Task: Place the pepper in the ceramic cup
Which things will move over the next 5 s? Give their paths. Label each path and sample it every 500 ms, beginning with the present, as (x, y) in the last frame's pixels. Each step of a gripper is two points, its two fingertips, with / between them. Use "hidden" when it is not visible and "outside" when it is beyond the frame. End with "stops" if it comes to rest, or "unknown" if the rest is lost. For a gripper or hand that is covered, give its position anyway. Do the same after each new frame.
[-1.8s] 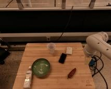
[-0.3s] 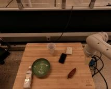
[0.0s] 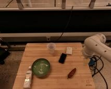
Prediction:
robot's right gripper: (84, 66)/(80, 53) (80, 69)/(76, 56) (77, 73)/(73, 61) (76, 76)/(71, 64) (75, 74)/(71, 64) (74, 72)/(72, 68) (73, 68)/(72, 66) (72, 65)/(72, 63) (74, 69)/(70, 62) (75, 72)/(69, 61) (77, 77)/(70, 65)

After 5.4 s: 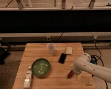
red chili pepper: (72, 73) (72, 73) (72, 73) (71, 73) (70, 69) (67, 62) (63, 56) (58, 50) (55, 46) (53, 45) (51, 45)
robot's right gripper: (77, 80)/(69, 68) (75, 79)/(67, 68) (73, 77)/(68, 71) (71, 74)/(70, 73) (70, 70)/(69, 69) (66, 62)/(66, 62) (62, 56)/(61, 55) (57, 51)/(56, 51) (55, 48)/(55, 47) (53, 46)/(52, 46) (51, 46)/(51, 45)

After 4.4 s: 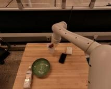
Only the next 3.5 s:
red chili pepper: (53, 45) (51, 45) (50, 44) (48, 45) (48, 45) (49, 46) (50, 47) (51, 48)
robot's right gripper: (53, 47)/(53, 46) (51, 46)/(51, 45) (50, 46)/(50, 46) (48, 47)/(48, 47) (49, 50)/(47, 45) (51, 51)/(47, 43) (51, 52)/(47, 43) (55, 51)/(50, 42)

